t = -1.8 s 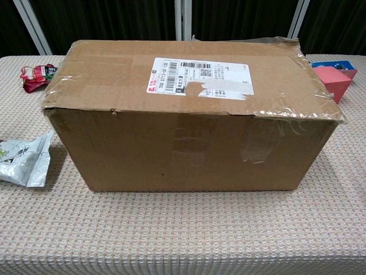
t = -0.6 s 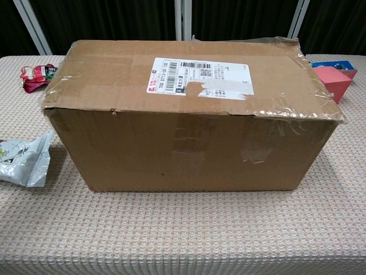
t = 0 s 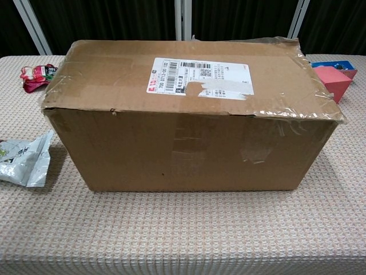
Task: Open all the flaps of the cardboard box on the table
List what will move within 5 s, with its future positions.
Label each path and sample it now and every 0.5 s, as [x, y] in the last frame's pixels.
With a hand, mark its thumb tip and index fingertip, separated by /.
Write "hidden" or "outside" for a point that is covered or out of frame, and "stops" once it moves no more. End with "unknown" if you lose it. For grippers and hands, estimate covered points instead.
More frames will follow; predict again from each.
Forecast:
brown cardboard box: [192, 117] [192, 117] [192, 113] [192, 111] [192, 116] [191, 126] [191, 126] [191, 126] [191, 124] stops
left robot hand: outside [157, 18]/[139, 41] [160, 14]/[146, 27] outside outside outside outside outside outside outside outside
right robot hand: outside outside outside outside outside outside outside [267, 103]/[231, 5] [249, 82]/[213, 8] [246, 40]/[220, 0] outside

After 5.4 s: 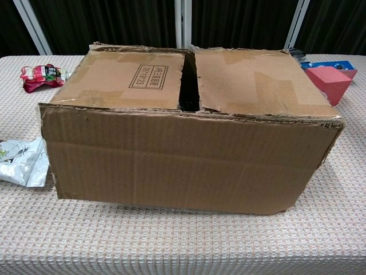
brown cardboard box: [191, 126] [191, 126] [191, 126] [191, 126] [198, 127] [210, 127] [213, 127] stops
right robot hand: outside [210, 0]/[185, 23] [201, 21]/[182, 50] [198, 42]/[184, 77] [208, 43]/[199, 81] [218, 34]/[213, 73] outside outside outside outside outside

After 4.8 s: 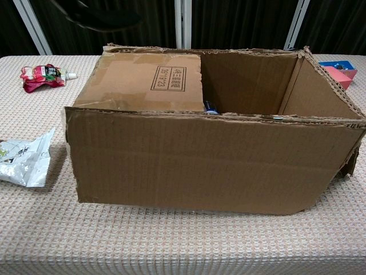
brown cardboard box: [213, 127] [213, 127] [213, 127] [212, 126] [210, 126] [204, 125] stops
left robot hand: [140, 18]/[197, 0] [214, 62]/[284, 62] [208, 68]/[251, 88] [200, 72]/[233, 95] [188, 72]/[216, 95] [167, 27]/[202, 57] [139, 8]/[178, 14] outside outside outside outside

